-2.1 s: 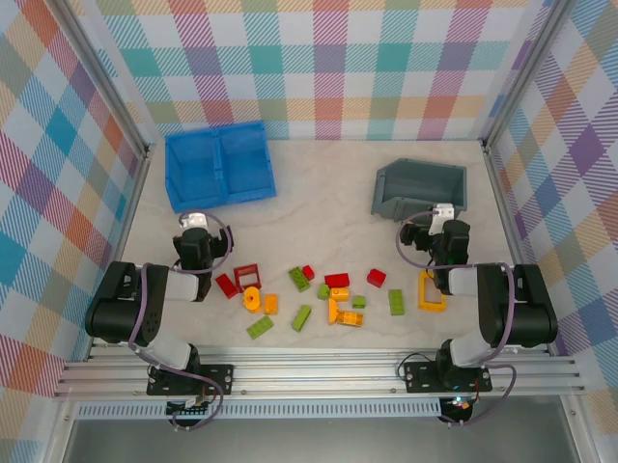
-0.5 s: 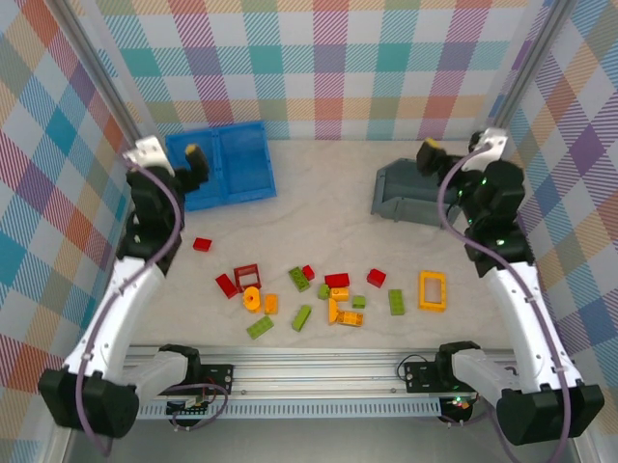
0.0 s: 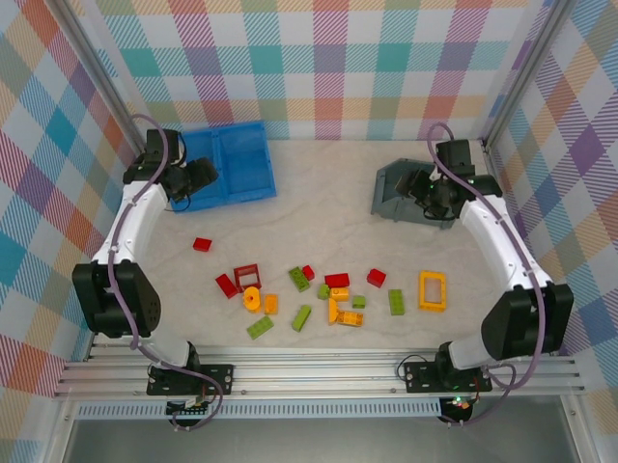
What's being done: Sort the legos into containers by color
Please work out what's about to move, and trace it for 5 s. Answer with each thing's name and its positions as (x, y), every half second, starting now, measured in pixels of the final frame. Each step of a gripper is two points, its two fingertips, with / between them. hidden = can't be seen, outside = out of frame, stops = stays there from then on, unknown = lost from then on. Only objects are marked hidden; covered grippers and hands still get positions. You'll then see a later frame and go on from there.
blue two-compartment bin: (219, 166) (219, 166) (219, 166) (219, 166) (219, 166) (222, 165) (221, 199) (242, 202) (276, 190) stops
gray bin: (419, 191) (419, 191) (410, 190) (402, 189) (396, 186) (385, 189) (379, 194) (374, 199) (360, 195) stops
small red brick: (202, 244) (202, 244) (202, 244) (202, 244) (202, 244) (202, 244) (204, 253) (205, 264) (205, 264) hidden (205, 264)
robot's left gripper: (190, 187)/(211, 174) (261, 197)/(283, 193) (264, 195)/(287, 193) (258, 196)/(281, 194) (211, 173)/(231, 164) (222, 174)/(225, 173) (218, 208)/(224, 207) (241, 214)/(247, 213) (273, 199)/(279, 199) (276, 201)/(282, 201) (272, 194)/(292, 192)
robot's right gripper: (402, 188)/(421, 201) (420, 185)/(430, 212) (418, 193)/(422, 213) (422, 197)/(424, 200) (422, 190)/(425, 192) (412, 188)/(414, 189) (405, 190)/(408, 191) (399, 194)/(402, 195) (384, 188)/(386, 188) (380, 182)/(383, 183) (382, 175)/(395, 177)

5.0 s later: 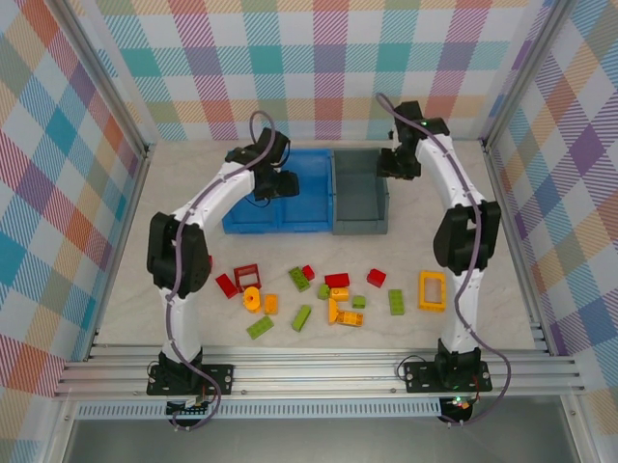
yellow window frame piece: (432, 290) (432, 290) (432, 290) (430, 289) (415, 262) (375, 191) (363, 185) (364, 188) stops
robot's left gripper: (272, 194)/(292, 191) (305, 221)/(329, 221) (336, 290)/(360, 296) (337, 289)/(360, 295) (335, 277)/(358, 283) (310, 219)/(336, 219) (309, 217)/(334, 218) (308, 222)/(333, 223) (278, 238)/(303, 237) (251, 264)/(270, 260) (254, 272)/(267, 270)
robot's right gripper: (383, 175)/(396, 176) (417, 237)/(432, 242) (413, 279)/(425, 284) (416, 283)/(426, 287) (405, 259)/(408, 259) (357, 172)/(359, 172) (352, 183)/(354, 183) (351, 184)/(358, 184) (348, 156)/(359, 156) (312, 268)/(327, 261) (310, 291)/(326, 283)

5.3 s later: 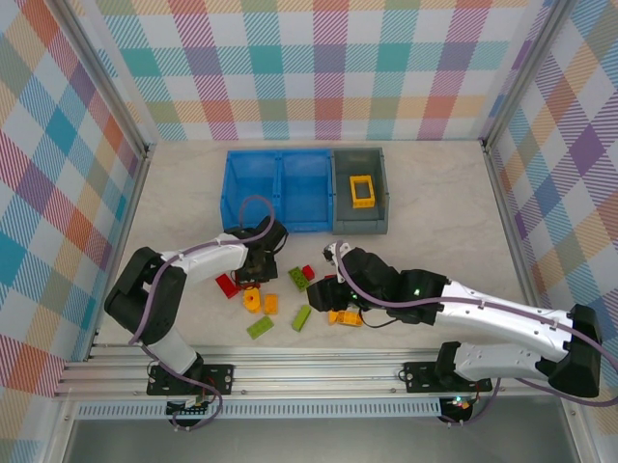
red window frame piece: (247, 277) hidden (245, 191) (250, 185) (254, 187) stops
long green brick: hidden hidden (396, 302) (396, 302) (396, 302) (396, 302) (396, 302) (396, 300) hidden (308, 205) hidden
robot's left gripper: (258, 276)/(260, 276) (265, 230)/(265, 230) (256, 190)/(256, 190) (261, 183)/(261, 183) (255, 181)/(264, 181) (242, 168)/(256, 166) (299, 262)/(316, 264) (310, 284)/(326, 287) (252, 249)/(272, 248) (234, 254)/(255, 252) (200, 263)/(225, 252)
robot's right gripper: (308, 292)/(325, 285) (306, 277)/(326, 269) (266, 237)/(289, 225) (274, 228)/(297, 219) (287, 237)/(311, 230) (370, 241)/(395, 246) (385, 292)/(407, 298) (389, 302)/(400, 305) (315, 229)/(325, 229) (298, 208)/(309, 208) (287, 205)/(306, 203)

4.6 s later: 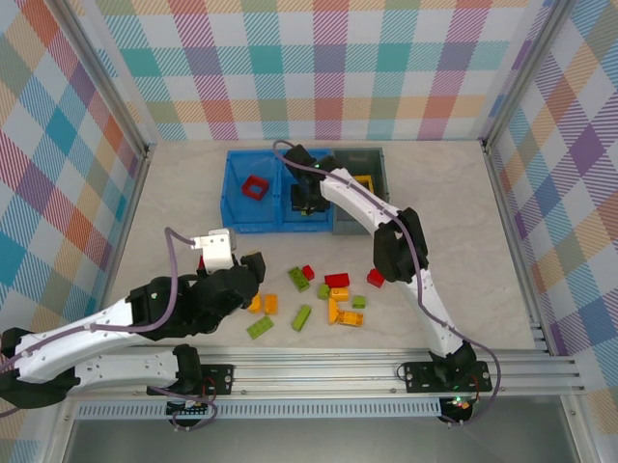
small red brick: (205, 264) hidden hidden (207, 265) (217, 252) (235, 229) hidden hidden hidden (244, 203) (244, 203)
robot's left gripper: (234, 255)/(255, 253) (193, 269)/(220, 256) (193, 276)/(219, 265) (196, 265)/(215, 259) (200, 264)/(210, 260) (227, 222)/(237, 220) (241, 205)/(251, 203) (239, 201)/(259, 196) (270, 256)/(292, 256) (273, 268)/(294, 270) (269, 279)/(290, 280)
robot's right gripper: (299, 207)/(312, 207) (283, 208)/(304, 205) (272, 292)/(293, 280) (266, 296)/(286, 283) (267, 292)/(287, 280) (291, 256)/(313, 250) (293, 253)/(315, 247) (334, 277)/(357, 277) (351, 329)/(378, 321) (344, 325)/(367, 316) (343, 319)/(360, 313)

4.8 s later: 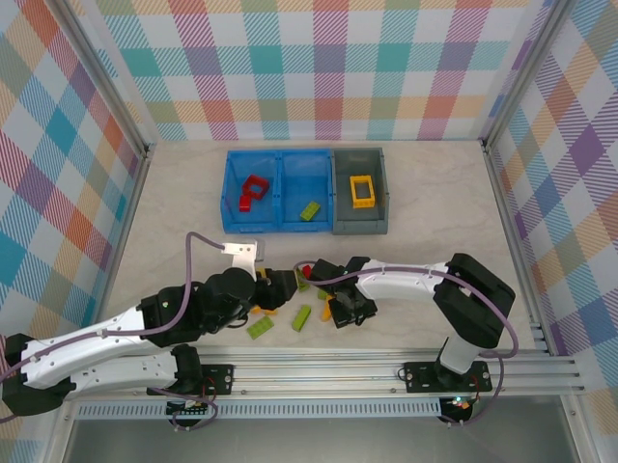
robot's left gripper: (273, 271)/(294, 273) (259, 288)/(277, 287) (261, 290)/(281, 289) (287, 266)/(311, 267) (297, 259)/(322, 260) (290, 260)/(316, 261) (262, 269)/(286, 264) (244, 327)/(268, 326) (248, 324)/(273, 331) (252, 325)/(269, 330) (253, 325)/(267, 330)
robot's right gripper: (344, 320)/(360, 314) (343, 317)/(358, 312) (343, 312)/(354, 309) (357, 234)/(369, 235) (348, 208)/(358, 209) (347, 204)/(364, 206) (330, 235)/(347, 230) (314, 329)/(329, 314) (313, 325)/(329, 311) (320, 325)/(337, 312) (320, 325)/(337, 313)

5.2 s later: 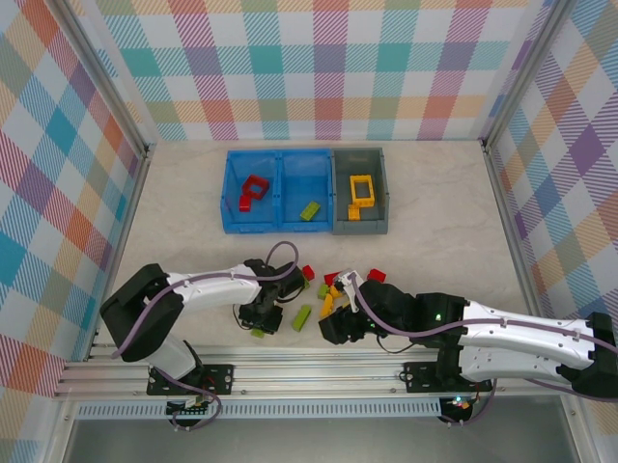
long green brick: (261, 325) (272, 298) (300, 223) hidden hidden hidden (305, 185) stops
curved yellow brick: (326, 307) (326, 307) (326, 307) (326, 307) (326, 307) (326, 307) (329, 300) (342, 264) (355, 228) (365, 208) (370, 210)
robot's left gripper: (255, 327)/(265, 330) (272, 297)/(281, 299) (299, 217)/(306, 218) (291, 204)/(297, 205) (293, 191)/(314, 191) (253, 270)/(275, 269) (241, 283)/(261, 283) (250, 283)/(269, 283) (290, 250)/(311, 250) (307, 242)/(328, 242) (304, 242)/(326, 242)
robot's right gripper: (320, 324)/(337, 312) (328, 307)/(346, 296) (337, 238)/(357, 236) (328, 230)/(347, 228) (339, 257)/(358, 256) (327, 314)/(351, 312) (321, 306)/(337, 310) (327, 305)/(333, 306) (362, 208)/(369, 209) (362, 208)/(369, 208) (358, 209)/(375, 210)

